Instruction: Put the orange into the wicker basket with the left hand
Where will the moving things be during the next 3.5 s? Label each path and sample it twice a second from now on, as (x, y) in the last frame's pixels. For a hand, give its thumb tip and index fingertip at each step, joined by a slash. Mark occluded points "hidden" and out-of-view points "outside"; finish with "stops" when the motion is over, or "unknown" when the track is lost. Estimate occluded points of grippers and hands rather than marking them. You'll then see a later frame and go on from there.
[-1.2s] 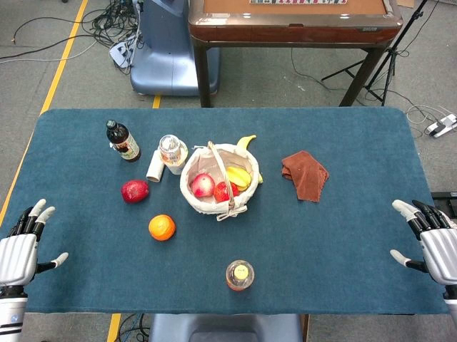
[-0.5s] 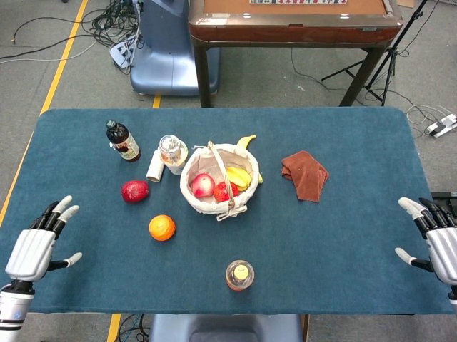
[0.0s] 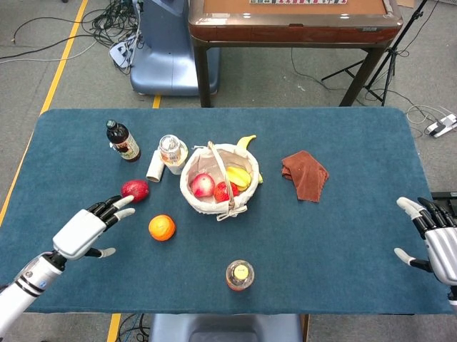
orange: (162, 227) (162, 227) (162, 227) (162, 225) (165, 214) (184, 197) (201, 191) (206, 192)
left robot hand: (114, 250)/(134, 211) (135, 246)/(160, 213) (150, 242)/(174, 212) (156, 239)/(175, 211) (162, 230)/(172, 199) (182, 214)/(190, 182) (189, 202)/(196, 160) (155, 206)/(155, 157)
right robot hand: (396, 250)/(398, 202) (399, 251)/(402, 203) (399, 251)/(402, 202) (402, 252)/(406, 203) stops

